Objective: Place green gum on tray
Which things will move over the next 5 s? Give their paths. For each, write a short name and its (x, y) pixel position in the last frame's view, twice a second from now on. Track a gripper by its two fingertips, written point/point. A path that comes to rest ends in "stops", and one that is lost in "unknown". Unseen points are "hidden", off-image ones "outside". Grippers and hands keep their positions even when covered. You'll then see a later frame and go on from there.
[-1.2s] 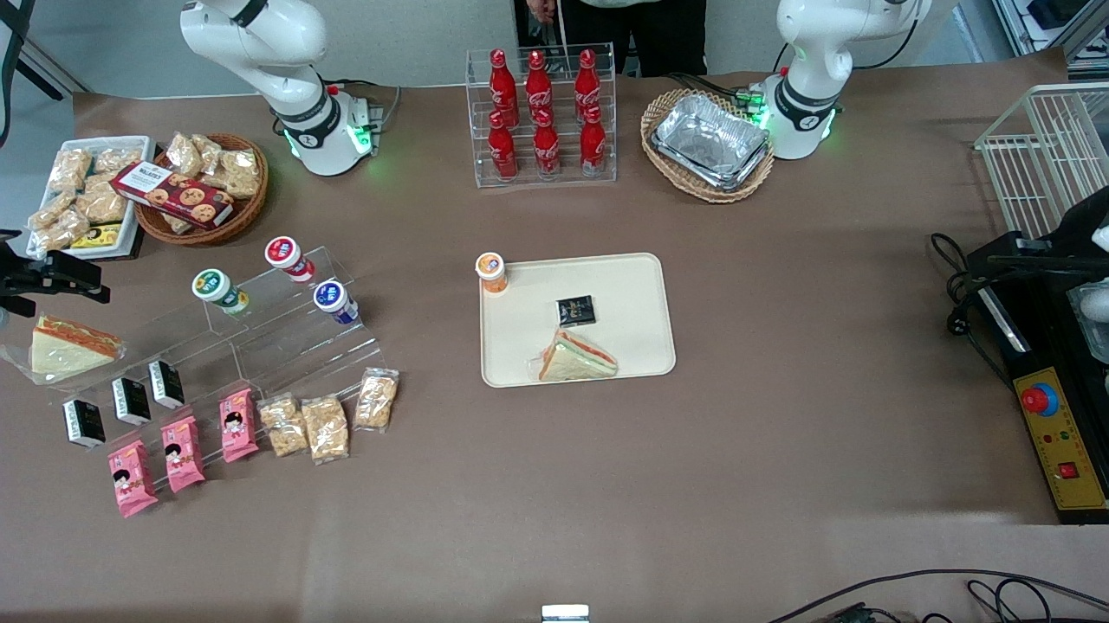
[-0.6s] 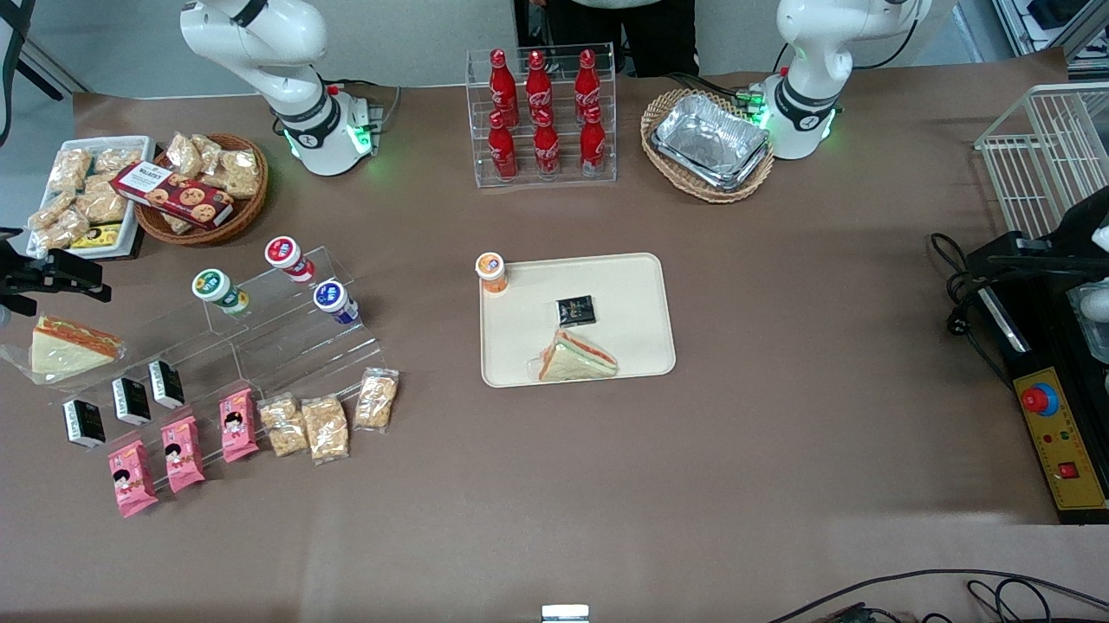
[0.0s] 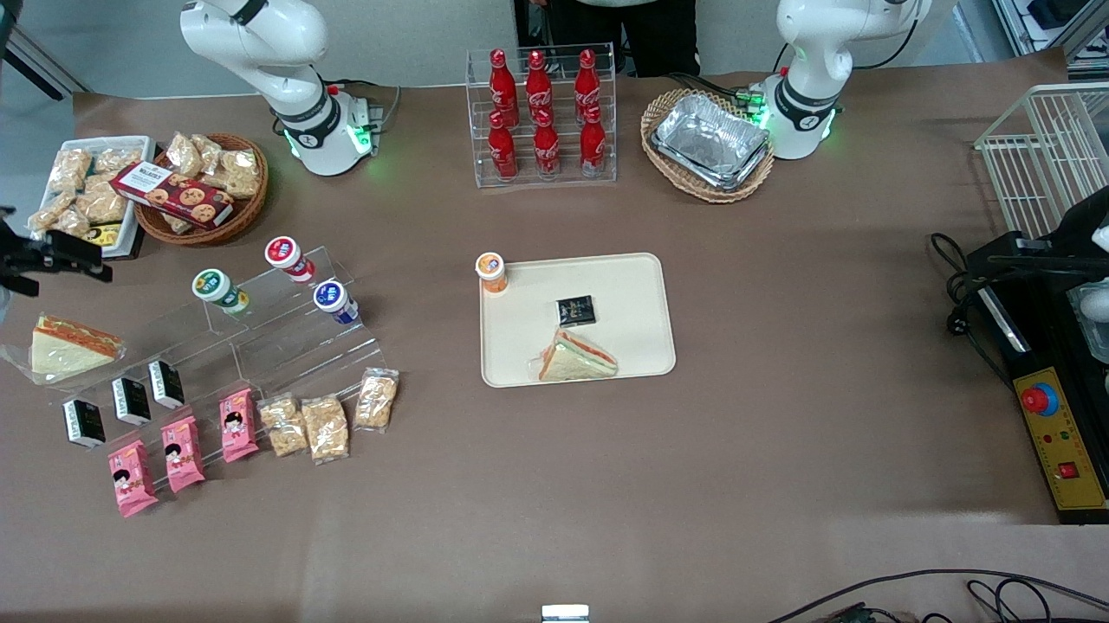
green-lidded gum bottle: (220, 291) (220, 291) (220, 291) (220, 291) (220, 291) (220, 291) (220, 291) (220, 291) (230, 280) (276, 229) (322, 179)
gripper: (44, 288)/(109, 275) (62, 240)/(124, 226) (118, 226)/(174, 213) (141, 252)/(194, 240) (175, 286)/(223, 276) (187, 292)/(234, 282) (195, 292)/(239, 283) (208, 291)/(237, 285) (199, 285)/(228, 279) (145, 223)/(180, 212) (235, 155)/(272, 146)

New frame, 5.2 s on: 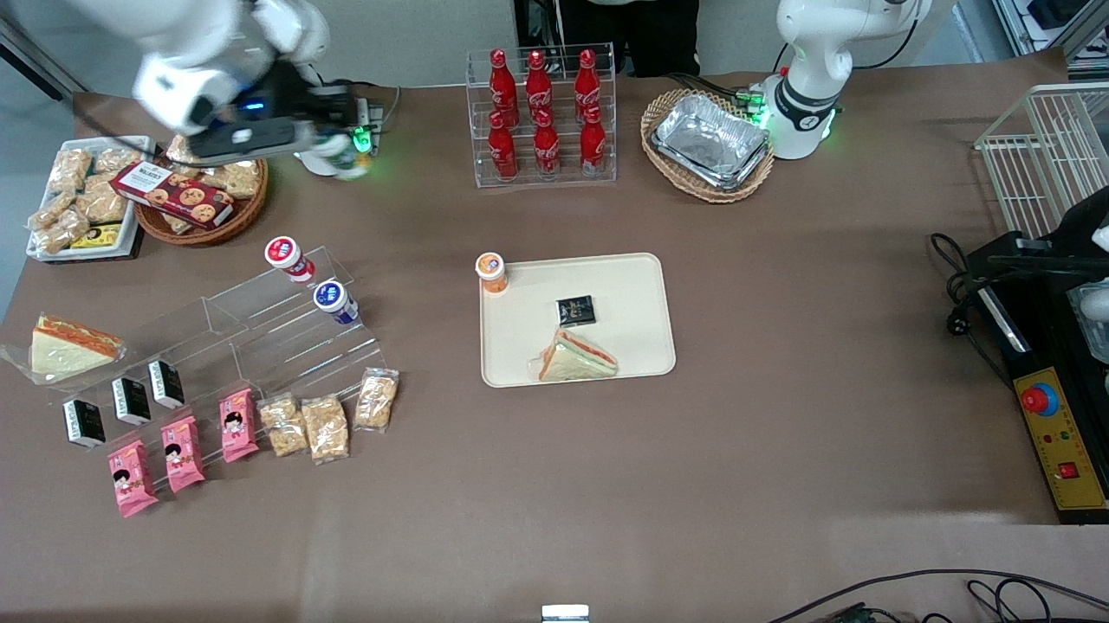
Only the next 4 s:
green-lidded gum bottle: (341, 157) hidden hidden hidden hidden hidden (535, 286) stops
gripper: (318, 143)/(355, 136) (476, 181)/(510, 180) (524, 237)/(554, 239) (531, 272)/(557, 275) (528, 281)/(555, 284) (516, 281)/(559, 287) (471, 272)/(519, 280) (323, 256)/(386, 258) (138, 303)/(201, 300)

